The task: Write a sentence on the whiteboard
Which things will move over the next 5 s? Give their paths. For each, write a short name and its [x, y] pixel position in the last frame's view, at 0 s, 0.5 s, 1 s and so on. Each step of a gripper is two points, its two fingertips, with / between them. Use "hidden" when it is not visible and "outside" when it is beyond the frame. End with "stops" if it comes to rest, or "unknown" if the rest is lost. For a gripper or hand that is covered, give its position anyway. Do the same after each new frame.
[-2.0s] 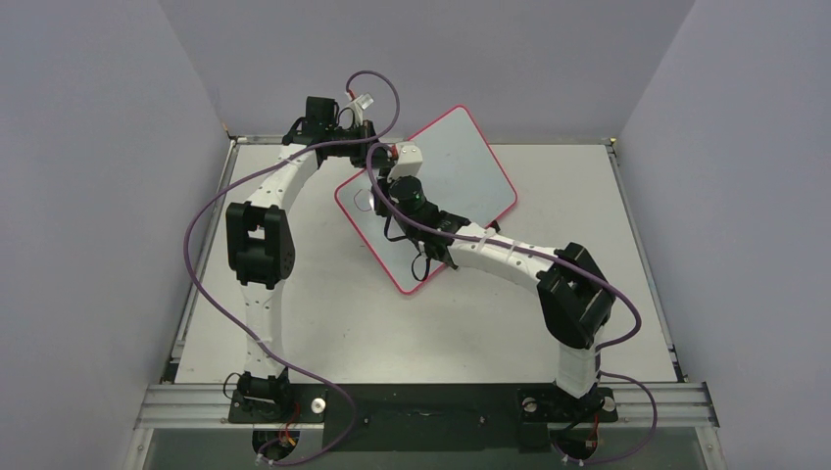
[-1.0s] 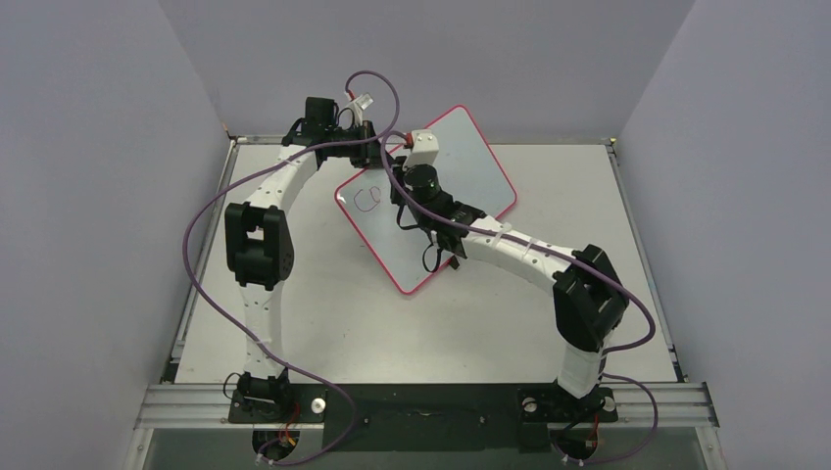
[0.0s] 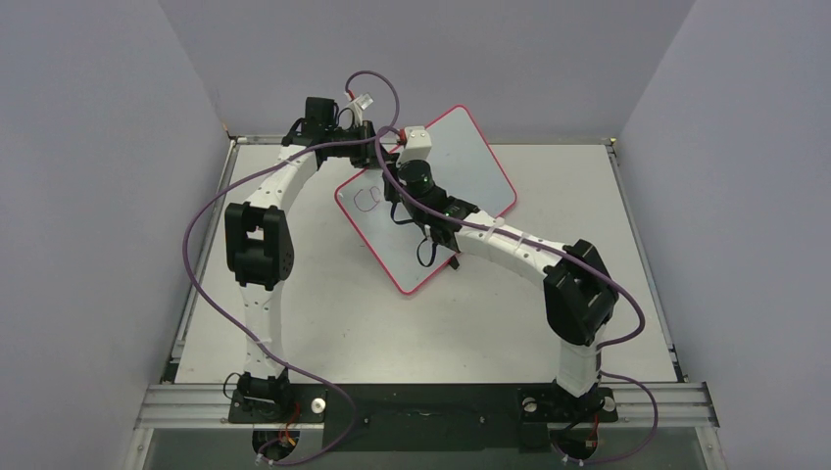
robot's right gripper: [385, 174]/[389, 174] [386, 181]/[390, 181] [393, 191]/[397, 191] [394, 182]/[398, 182] [391, 175]/[395, 175] [393, 180]/[398, 180] [397, 185]/[402, 185] [400, 184]/[404, 184] [398, 167]/[402, 167] stops

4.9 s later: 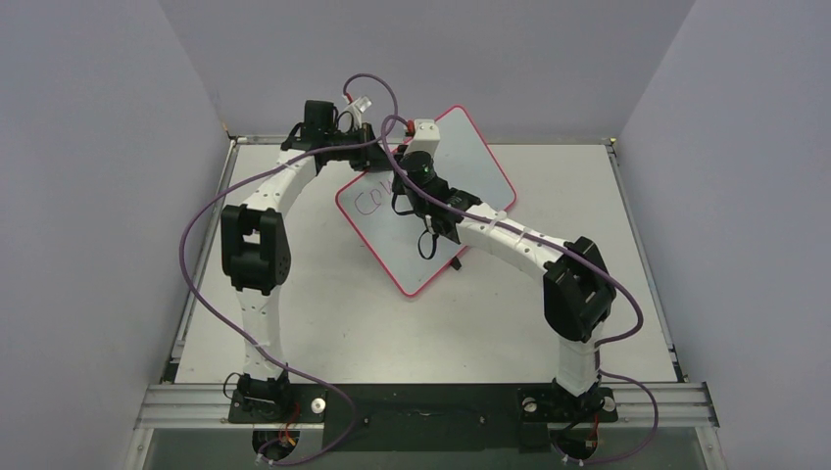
robot's right gripper: [397, 167]/[401, 167] [396, 169]/[400, 168] [405, 181]/[409, 181] [407, 183]/[411, 183] [402, 174]/[406, 174] [408, 167]/[412, 168] [410, 170]/[414, 170] [464, 187]/[469, 187] [481, 198]/[485, 198] stops

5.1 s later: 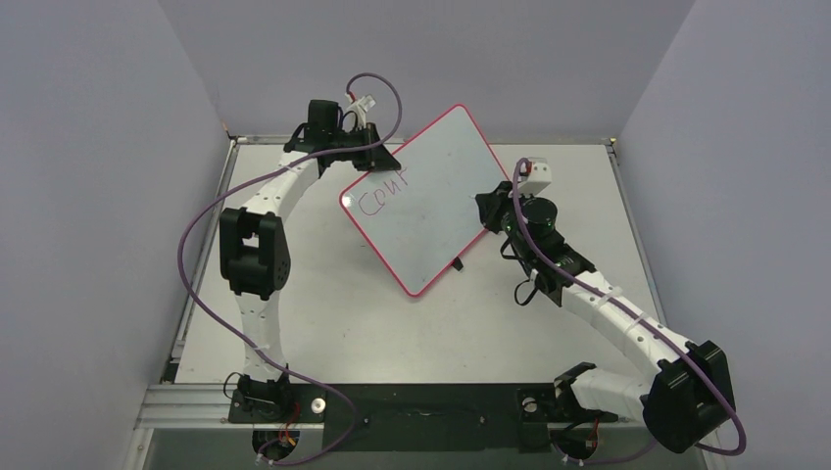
marker pen: hidden [444, 196] [435, 175] [430, 163] [427, 158] [426, 160] [425, 163] [425, 162] [425, 158] [428, 159] [434, 160]
robot's right gripper: [479, 196]/[483, 196] [460, 198]/[464, 198] [433, 169]/[437, 169] [428, 160]/[432, 160] [426, 156]/[430, 156] [422, 158]/[426, 158] [421, 160]/[424, 160] [425, 163]/[428, 164] [422, 154]/[425, 154] [424, 159]/[428, 159] [431, 160]/[435, 160]

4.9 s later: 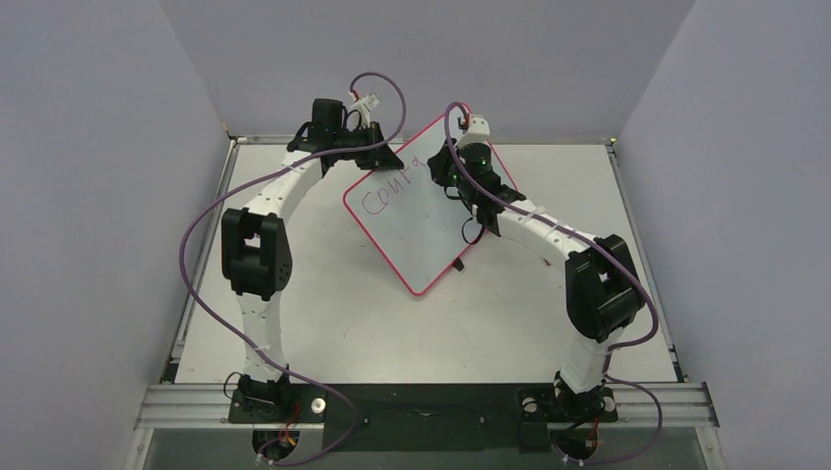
robot's right gripper: [430, 161]/[434, 161] [439, 147]/[443, 148] [436, 148]/[440, 149] [432, 149]/[436, 149] [434, 154]/[438, 154] [436, 152]/[440, 152] [437, 145]/[440, 145] [437, 148]/[441, 149] [439, 152]/[442, 152] [439, 168]/[442, 169] [430, 160]/[434, 160]

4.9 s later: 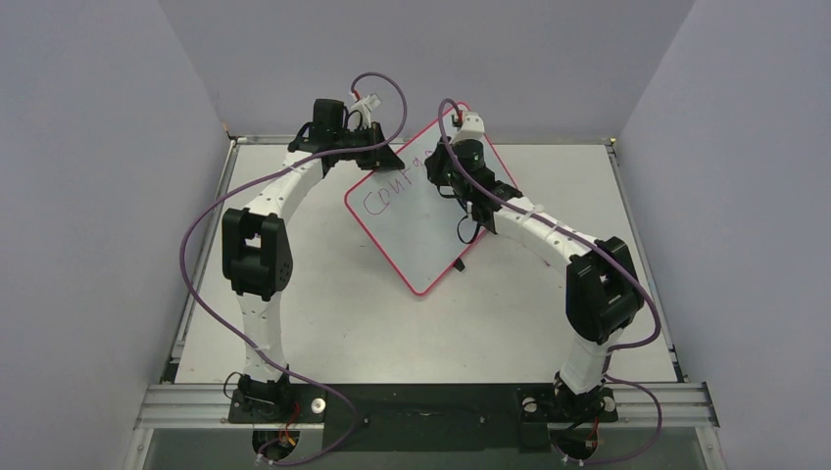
marker pen: [430, 164] [458, 149] [451, 149] [449, 147] [449, 142] [451, 147] [453, 153] [457, 146] [459, 153] [451, 187] [439, 204]
robot's right gripper: [429, 161]/[433, 161] [456, 148]/[460, 148] [449, 146]/[453, 147] [447, 144]/[450, 145] [448, 140]/[451, 141] [441, 142]/[445, 142] [449, 153]/[452, 154] [456, 144]/[460, 145] [458, 151]/[462, 152] [449, 186]/[453, 186] [441, 206]/[446, 206]

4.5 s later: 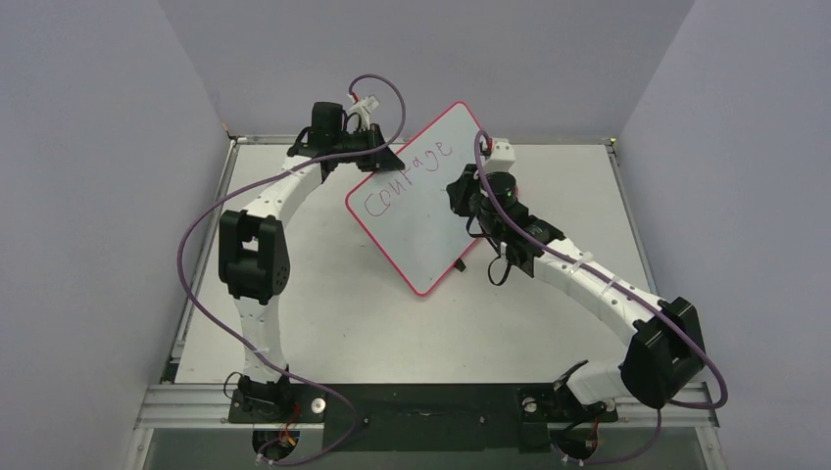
marker pen: [451, 190] [438, 206] [426, 222] [409, 231] [400, 234] [400, 226] [394, 223] [392, 222] hidden hidden hidden
robot's right gripper: [449, 187]/[453, 188] [442, 206]/[446, 206] [425, 218]/[429, 218] [400, 229]/[403, 228] [398, 232]/[401, 231] [400, 221]/[404, 220] [392, 218]/[396, 217] [392, 221]/[395, 220] [397, 234]/[401, 234] [407, 235]/[411, 234] [408, 221]/[412, 221]

